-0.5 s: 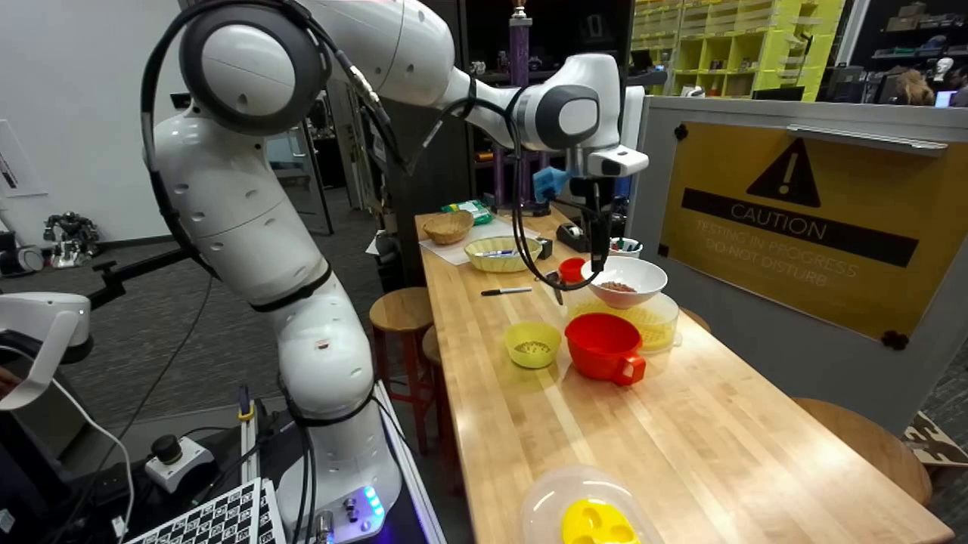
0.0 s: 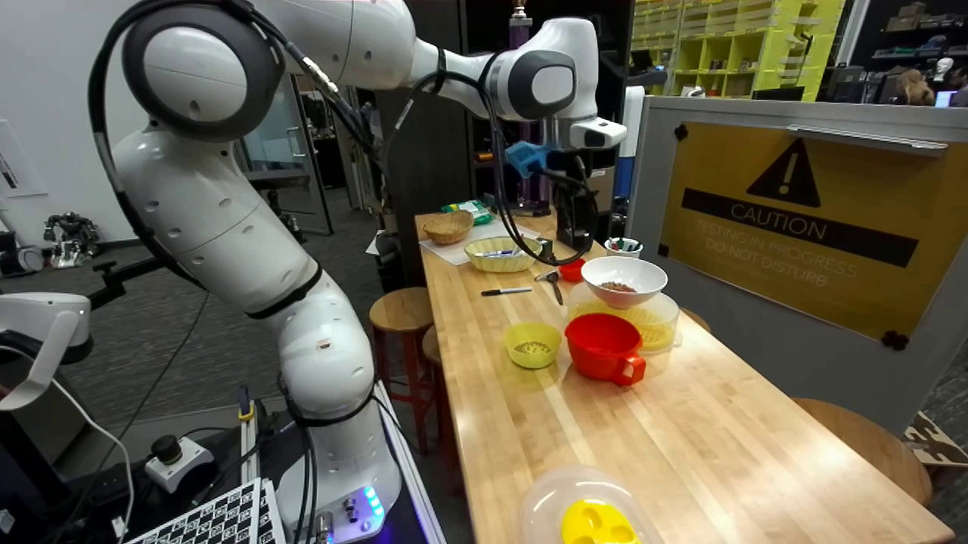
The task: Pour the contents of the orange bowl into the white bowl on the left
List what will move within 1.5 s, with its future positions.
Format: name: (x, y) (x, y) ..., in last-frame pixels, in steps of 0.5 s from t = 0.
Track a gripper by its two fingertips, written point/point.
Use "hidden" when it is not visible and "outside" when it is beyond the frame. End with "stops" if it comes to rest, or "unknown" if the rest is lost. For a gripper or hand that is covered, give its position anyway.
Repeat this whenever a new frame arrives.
gripper: (578, 246)/(564, 230) (563, 246)/(541, 229) stops

